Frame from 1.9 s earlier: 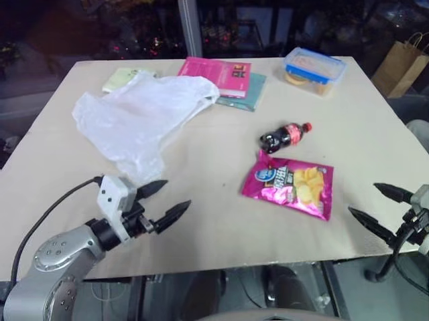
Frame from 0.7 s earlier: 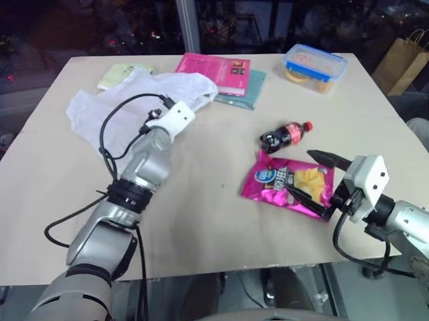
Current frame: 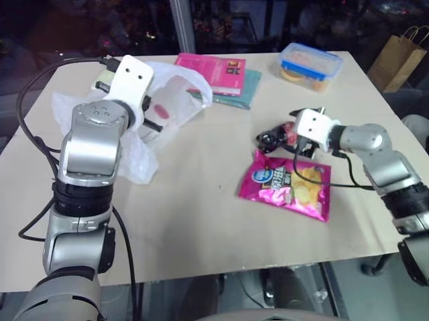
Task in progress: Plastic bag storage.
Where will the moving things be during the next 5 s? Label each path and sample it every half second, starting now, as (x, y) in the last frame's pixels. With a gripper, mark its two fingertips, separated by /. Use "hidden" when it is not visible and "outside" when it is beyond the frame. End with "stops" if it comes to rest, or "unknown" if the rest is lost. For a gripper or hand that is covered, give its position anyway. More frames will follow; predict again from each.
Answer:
white plastic bag: (133, 114) (135, 121) (137, 127) (141, 128) (146, 128) (158, 126) (175, 128) (184, 134) (184, 138) (185, 131) (189, 133)
small cola bottle: (281, 136) (276, 135) (278, 138) (277, 136) (273, 124) (245, 128) (215, 136) (200, 139) (191, 140) hidden hidden
left gripper: (143, 98)/(149, 100) (147, 106)/(152, 108) (147, 112)/(152, 114) (152, 113)/(158, 115) (163, 111)/(168, 113) (180, 102)/(184, 105) (197, 98)/(200, 100) (205, 102)/(207, 104) (202, 107)/(204, 110) (186, 111)/(188, 114) (196, 120)/(198, 123)
right gripper: (289, 114)/(279, 144) (276, 123)/(272, 147) (276, 126)/(273, 152) (276, 123)/(273, 146) (275, 109)/(268, 135) (248, 114)/(235, 138) (213, 121)/(203, 139) (197, 122)/(191, 136) (185, 120)/(181, 132) (244, 125)/(225, 142) (301, 175)/(283, 199)

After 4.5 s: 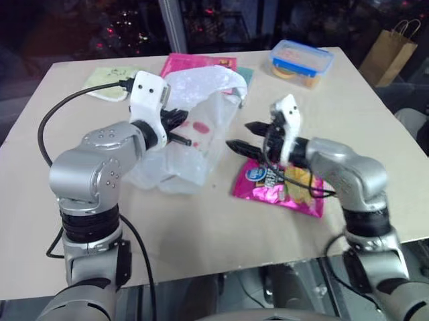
white plastic bag: (185, 131) (189, 133) (190, 133) (186, 132) (179, 131) (176, 142) (174, 148) (172, 146) (173, 144) (170, 146) (169, 146)
pink bag of chips: (286, 185) (282, 181) (283, 175) (264, 157) (233, 148) (202, 148) (187, 147) (188, 146) (192, 147) (191, 149) (192, 150)
left gripper: (186, 111)/(188, 114) (196, 120)/(198, 123) (199, 119)/(200, 122) (196, 119)/(197, 122) (195, 110)/(197, 112) (203, 123)/(205, 126) (201, 131)/(203, 133) (197, 127)/(198, 129) (192, 122)/(199, 128) (177, 165)/(190, 185) (177, 203)/(197, 219)
right gripper: (244, 125)/(225, 142) (301, 175)/(283, 199) (300, 183)/(293, 194) (276, 157)/(277, 163) (246, 142)/(248, 146) (207, 136)/(207, 141) (188, 132)/(182, 146) (213, 118)/(200, 145) (241, 108)/(236, 123) (245, 109)/(246, 112) (249, 109)/(250, 112)

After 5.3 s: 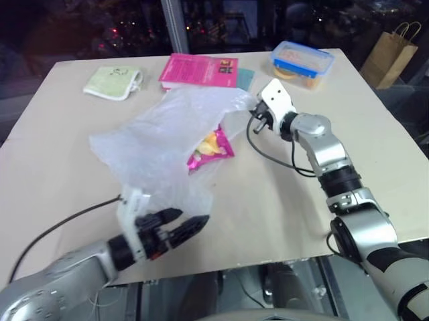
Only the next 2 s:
white plastic bag: (170, 144) (174, 130) (183, 96) (214, 83) (248, 118)
pink bag of chips: (194, 150) (191, 135) (201, 101) (238, 90) (265, 124)
left gripper: (183, 211)/(210, 216) (165, 144)/(179, 147) (144, 101)/(149, 104) outside (193, 118)/(195, 121)
right gripper: (249, 110)/(250, 112) (257, 92)/(257, 96) (260, 79)/(261, 83) outside (321, 118)/(322, 121)

